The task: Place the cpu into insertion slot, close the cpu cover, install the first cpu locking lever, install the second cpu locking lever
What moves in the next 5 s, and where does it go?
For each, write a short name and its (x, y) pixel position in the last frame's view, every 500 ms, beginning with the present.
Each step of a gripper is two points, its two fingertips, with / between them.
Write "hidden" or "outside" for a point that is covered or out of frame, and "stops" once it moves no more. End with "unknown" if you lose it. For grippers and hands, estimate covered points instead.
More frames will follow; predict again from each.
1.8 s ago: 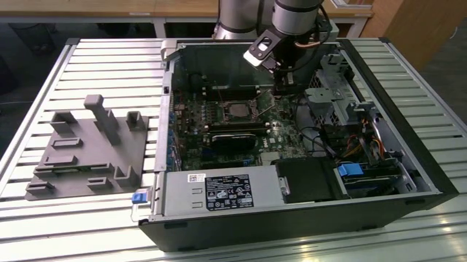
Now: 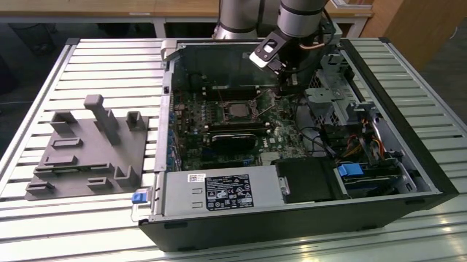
metal CPU locking lever: (265, 111) (265, 111) (264, 111) (263, 111) (263, 110) (262, 110) (261, 110) (260, 109) (259, 109) stops
gripper: (280, 100)/(280, 100) (280, 101)/(280, 101) (279, 102)/(279, 101) (275, 102)/(275, 102) (273, 102)/(273, 102) (272, 102)/(272, 102) (271, 102)/(271, 102) (269, 102)/(269, 102) (265, 103)/(265, 102) (262, 103)/(262, 103) (259, 103)/(259, 103)

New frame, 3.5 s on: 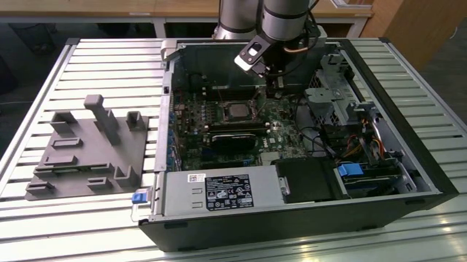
metal CPU locking lever: (260, 109) (259, 109) (257, 108) (256, 108) (254, 108) (253, 108) (252, 109) (250, 109) stops
gripper: (269, 102)/(269, 102) (265, 103)/(265, 102) (262, 103)/(262, 103) (259, 103)/(259, 103) (254, 103)/(254, 103) (251, 104)/(251, 104) (248, 105)/(248, 105) (247, 107)/(247, 107) (246, 109)/(246, 108) stops

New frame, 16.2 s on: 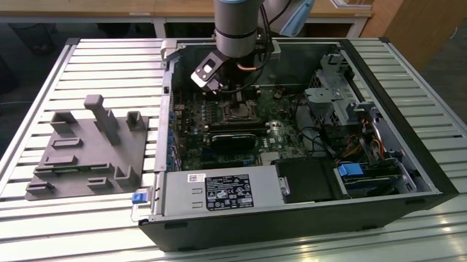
gripper: (235, 112)/(235, 112) (237, 112)/(237, 112) (237, 112)/(237, 112) (237, 111)/(237, 111) (237, 110)/(237, 110) (237, 109)/(237, 109) (237, 108)/(237, 107) (237, 104)/(237, 103) (238, 98)/(238, 98) (238, 92)/(238, 92) (238, 92)/(238, 91)

